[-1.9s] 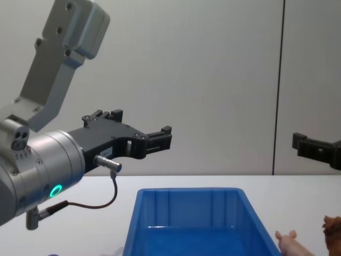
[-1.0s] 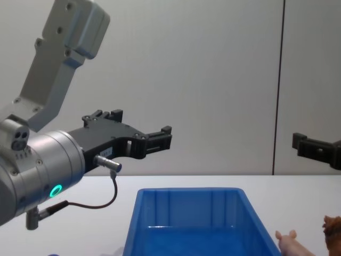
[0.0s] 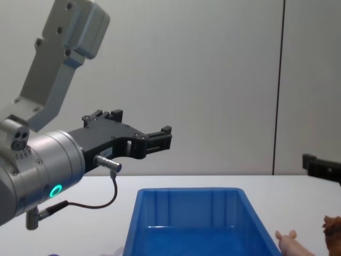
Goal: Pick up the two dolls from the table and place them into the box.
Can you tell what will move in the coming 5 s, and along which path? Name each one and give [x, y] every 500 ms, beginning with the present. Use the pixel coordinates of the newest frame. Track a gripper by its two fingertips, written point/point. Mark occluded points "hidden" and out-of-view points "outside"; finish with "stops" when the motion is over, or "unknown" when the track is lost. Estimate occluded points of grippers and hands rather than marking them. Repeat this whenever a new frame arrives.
brown toy lion: [336, 240] [336, 240] [336, 240] [337, 240] [337, 239] [336, 224] [304, 198] [265, 170] [232, 183] [222, 236] [221, 246]
right gripper: [306, 161]/[340, 148] [326, 198]/[340, 185] outside outside outside outside outside [268, 183]/[286, 175] [234, 186]/[255, 178] [222, 187]/[254, 175] [238, 178]/[280, 165]

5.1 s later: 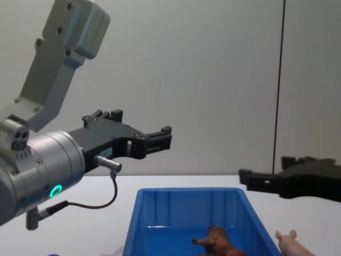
pink toy pig: [296, 250] [296, 250] [296, 250] [296, 250] [296, 250] [296, 247] [295, 241] [295, 235] [291, 212] [278, 183] [243, 185]
right gripper: [243, 176]/[286, 162] [292, 187]/[338, 172] [316, 219]/[340, 204] [315, 244]/[340, 228] outside [320, 253]/[334, 252] [319, 244]/[331, 242] [318, 235]/[327, 232] [314, 211]/[323, 206] [304, 180]/[313, 175] [272, 170]/[283, 165]

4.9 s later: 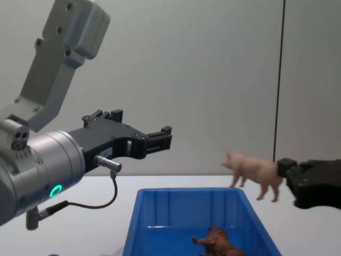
pink toy pig: [254, 172] [200, 236] [190, 250] [185, 255] stops
round blue toy: [53, 255] [53, 255] [53, 255] [53, 255] [53, 255] [53, 255] [53, 255] [53, 255] hidden [49, 253] [52, 239]
left gripper: [118, 115]/[167, 133] [118, 115]/[167, 133] [118, 115]/[167, 133] [118, 115]/[167, 133] [113, 119]/[163, 137] [92, 136]/[141, 155] [60, 173]/[112, 189] [33, 208]/[86, 222] [27, 239]/[75, 250] [36, 252]/[68, 252] [43, 230]/[66, 232]
right gripper: [280, 168]/[289, 164] [240, 177]/[258, 169] [257, 180]/[296, 165] [290, 180]/[329, 163] [317, 179]/[340, 162] [324, 179]/[340, 162] [326, 179]/[340, 162] stops

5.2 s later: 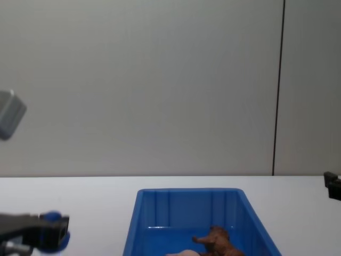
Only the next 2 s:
round blue toy: [53, 233] [84, 186] [133, 161] [165, 207] [170, 234]
left gripper: [46, 221]/[65, 224] [76, 173]/[94, 176] [124, 148]/[143, 151] [160, 137]/[189, 143] [170, 133]/[215, 141]

